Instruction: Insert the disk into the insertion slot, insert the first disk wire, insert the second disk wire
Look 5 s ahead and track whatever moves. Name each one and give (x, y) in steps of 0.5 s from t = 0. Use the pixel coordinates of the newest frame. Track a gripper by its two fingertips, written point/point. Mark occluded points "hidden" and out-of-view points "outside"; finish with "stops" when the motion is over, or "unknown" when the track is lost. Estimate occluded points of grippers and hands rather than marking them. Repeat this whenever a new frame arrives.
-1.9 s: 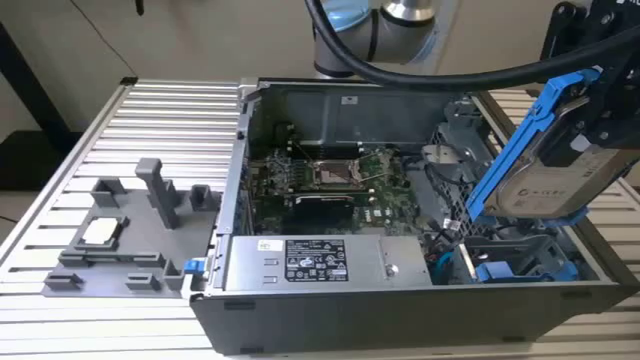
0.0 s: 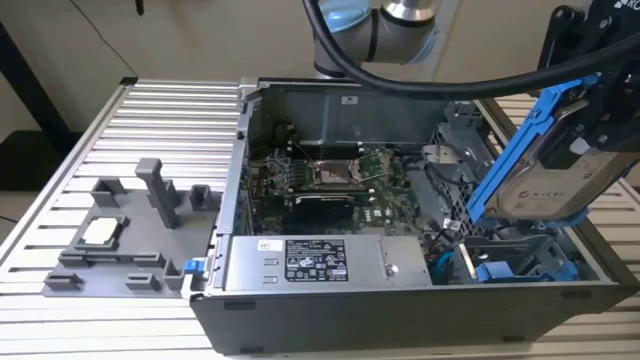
hard disk in blue caddy: (572, 160) (568, 165) (564, 169) (561, 174) (558, 180) (557, 184) (556, 188) (557, 192) (560, 195) (562, 199) (561, 202)
gripper: (539, 145)/(554, 164) (536, 151)/(551, 169) (533, 157)/(548, 175) (532, 162)/(546, 181) (531, 167)/(546, 186) (530, 172)/(545, 190) (530, 175)/(544, 194) (533, 180)/(547, 199) (536, 184)/(550, 203) (538, 187)/(552, 206) (537, 189)/(552, 208)

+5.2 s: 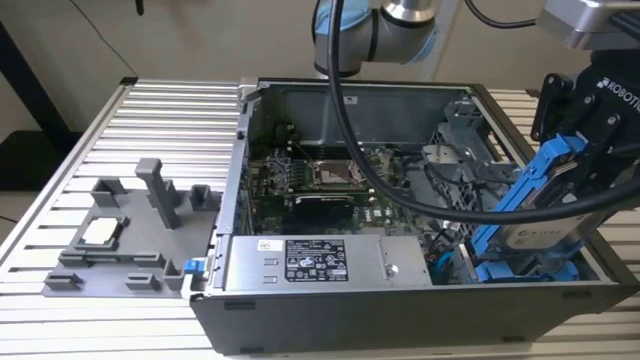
hard disk in blue caddy: (561, 203) (558, 204) (555, 205) (553, 208) (551, 211) (549, 214) (546, 218) (542, 223) (539, 227) (535, 232) (534, 234)
gripper: (537, 190)/(551, 208) (534, 189)/(547, 207) (531, 189)/(544, 208) (529, 192)/(542, 210) (527, 195)/(540, 213) (525, 199)/(537, 217) (521, 205)/(533, 223) (517, 210)/(528, 228) (513, 215)/(524, 232) (509, 219)/(520, 237) (508, 220)/(519, 238)

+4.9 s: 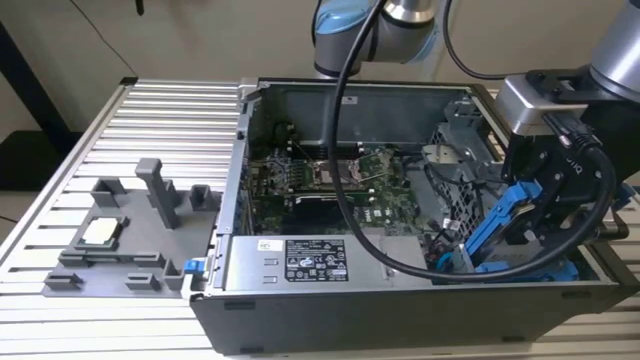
hard disk in blue caddy: (534, 234) (525, 243) (503, 266) (499, 271) stops
gripper: (508, 220)/(519, 238) (508, 220)/(519, 239) (507, 217)/(521, 241) (514, 208)/(529, 232) (520, 200)/(536, 224) (531, 198)/(547, 223) (542, 196)/(560, 220) (540, 194)/(559, 218) (538, 192)/(559, 215) (536, 187)/(556, 210) (534, 183)/(554, 205)

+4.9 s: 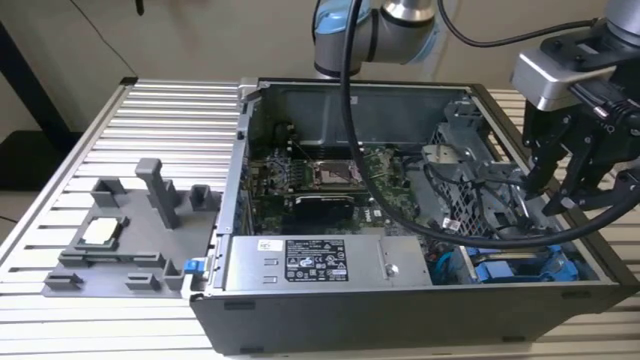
gripper: (534, 184)/(554, 206) (533, 180)/(552, 202) (531, 179)/(550, 200) (532, 180)/(551, 202) (533, 181)/(552, 202) (533, 181)/(552, 202) (535, 184)/(549, 199) stops

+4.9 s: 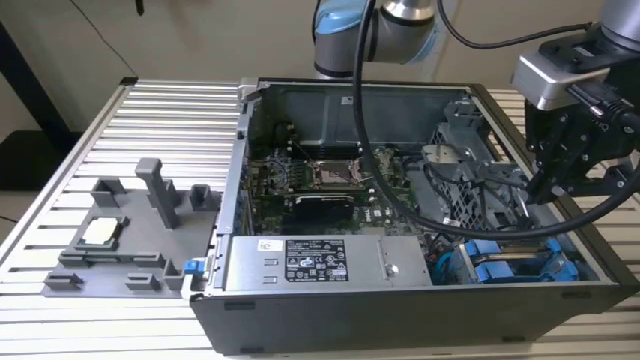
gripper: (539, 190)/(544, 196) (541, 192)/(547, 199) (542, 195)/(548, 201) (543, 197)/(549, 203) (544, 199)/(550, 205) (544, 201)/(550, 207) (543, 204)/(548, 210) (541, 209)/(545, 215) (539, 211)/(543, 218) (534, 213)/(538, 219) (535, 217)/(539, 223)

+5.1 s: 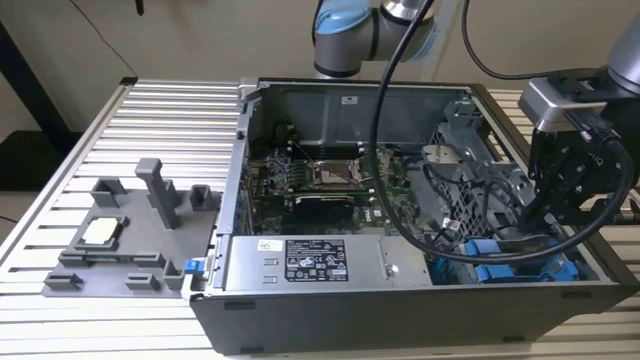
gripper: (535, 218)/(539, 224) (537, 221)/(541, 227) (537, 224)/(541, 231) (539, 227)/(544, 233) (539, 229)/(543, 235) stops

